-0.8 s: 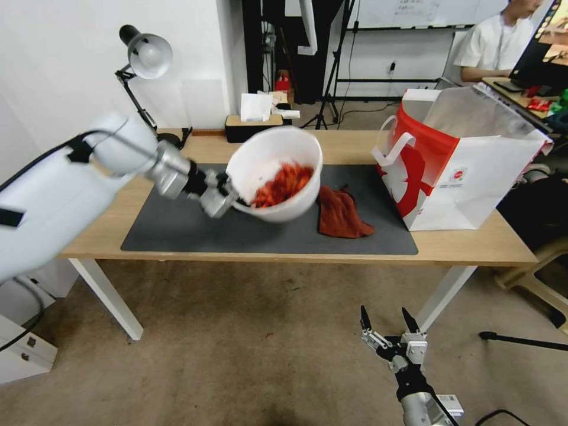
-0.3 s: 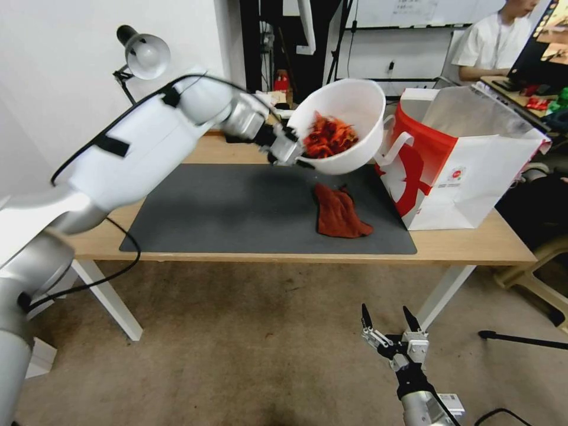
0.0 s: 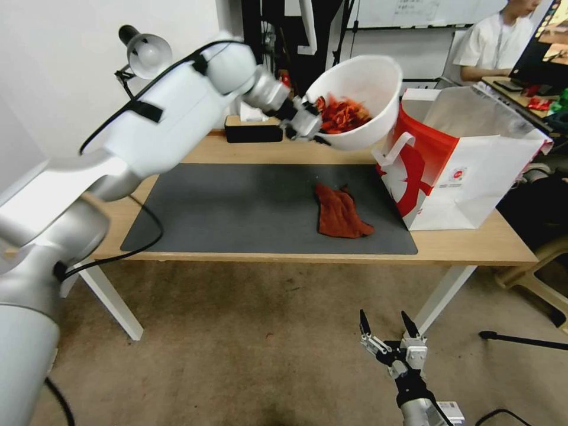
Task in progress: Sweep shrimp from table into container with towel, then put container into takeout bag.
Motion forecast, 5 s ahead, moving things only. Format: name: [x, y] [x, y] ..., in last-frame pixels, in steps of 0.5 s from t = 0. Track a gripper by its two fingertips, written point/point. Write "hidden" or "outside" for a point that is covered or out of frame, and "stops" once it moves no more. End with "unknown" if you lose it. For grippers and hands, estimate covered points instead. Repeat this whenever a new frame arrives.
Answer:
white plastic container with shrimp: [353, 103] [398, 71] [455, 51] [453, 84] [448, 110] [439, 137] [437, 151] stops
robot's left gripper: [332, 141]/[332, 141] [370, 112]/[370, 112] [419, 104]/[419, 104] [420, 137]/[420, 137] [429, 127]/[422, 135] [452, 99]/[428, 133] [374, 70]/[385, 110] [297, 124]/[331, 135] [279, 149]/[315, 160] [214, 204]/[251, 214] [167, 263]/[207, 267]
robot's right gripper: [403, 314]/[363, 312] [401, 317]/[360, 316] [400, 320]/[360, 319] [401, 320]/[361, 319] [401, 317]/[362, 316] [399, 316]/[360, 315] [398, 313]/[359, 312] [392, 307]/[354, 307] [392, 306]/[355, 307] [391, 302]/[353, 302] [392, 280]/[353, 284]

